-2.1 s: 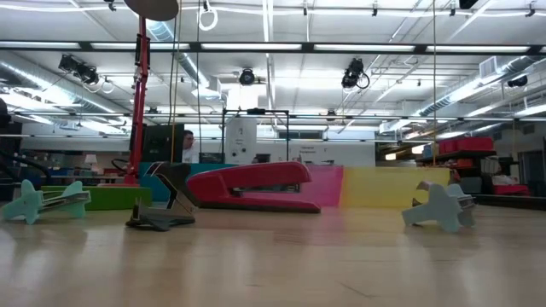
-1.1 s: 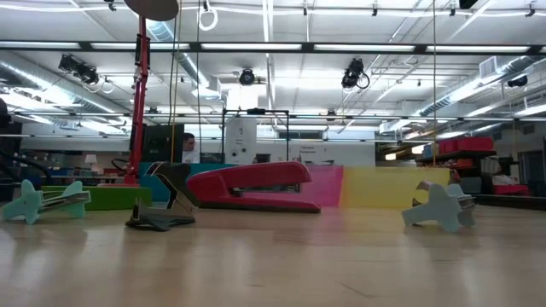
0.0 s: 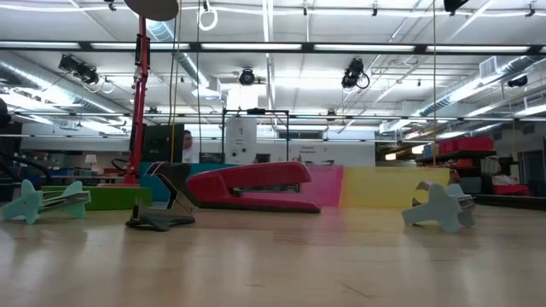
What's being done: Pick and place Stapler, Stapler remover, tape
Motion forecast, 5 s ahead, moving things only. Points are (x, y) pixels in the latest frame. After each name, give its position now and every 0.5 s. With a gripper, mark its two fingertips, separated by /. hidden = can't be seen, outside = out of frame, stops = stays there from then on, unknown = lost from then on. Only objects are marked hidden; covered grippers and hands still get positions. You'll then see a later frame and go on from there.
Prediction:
robot's right gripper: outside outside outside outside outside outside outside outside outside outside/(522, 103) outside/(542, 141)

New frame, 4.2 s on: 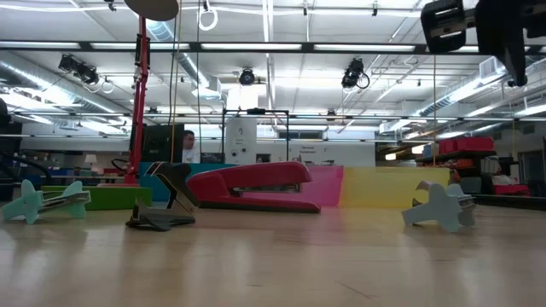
pink and white stapler: hidden hidden hidden hidden hidden hidden (438, 51) (407, 65) (378, 86) (378, 106) (375, 138)
robot's right gripper: outside/(524, 87) outside/(528, 116) outside/(542, 153) outside outside outside (528, 67)/(487, 70) (436, 70)/(419, 69) (401, 90)/(395, 88) (395, 103)/(397, 103) (388, 134)/(393, 134)

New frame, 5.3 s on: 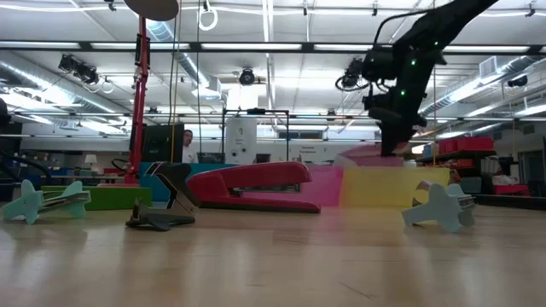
robot's right gripper: (384, 158)/(390, 157) (388, 176)/(393, 175) (386, 176)/(393, 174) (382, 156)/(389, 155) (387, 123)/(392, 126) (398, 117)/(399, 123) (427, 142)/(423, 147) (460, 167)/(451, 169) (467, 192)/(456, 191) (449, 189)/(441, 188) (450, 192)/(442, 190)

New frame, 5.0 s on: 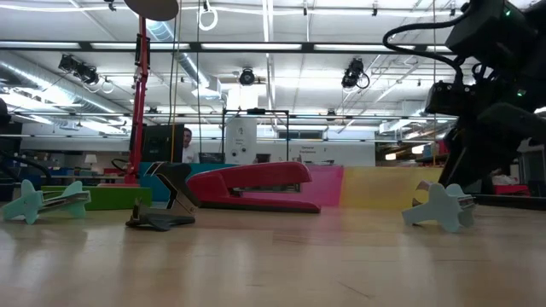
pink staple remover: (432, 198) (432, 198) (432, 198) (425, 190) (388, 142) (338, 77) (322, 76) (309, 127) (309, 154) hidden hidden
robot's right gripper: (450, 192)/(442, 190) (445, 200)/(438, 197) (445, 201)/(443, 200) (445, 200)/(444, 200) (394, 142)/(393, 143) (343, 73)/(343, 75) (327, 77)/(328, 78) (310, 130)/(311, 130) (313, 161)/(314, 161) (311, 160)/(313, 160) (307, 157)/(312, 156)

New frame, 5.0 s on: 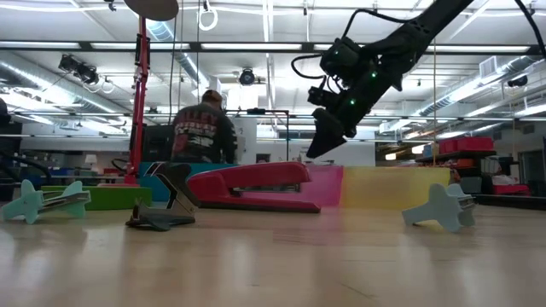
robot's right gripper: (307, 157)/(312, 156) (310, 119)/(311, 122) (349, 100)/(346, 106) (406, 92)/(394, 103) (448, 115)/(434, 129) (456, 160)/(442, 173) (455, 164)/(443, 180) (444, 135)/(432, 155) (450, 122)/(437, 141) (446, 124)/(437, 136) (463, 184)/(451, 190)

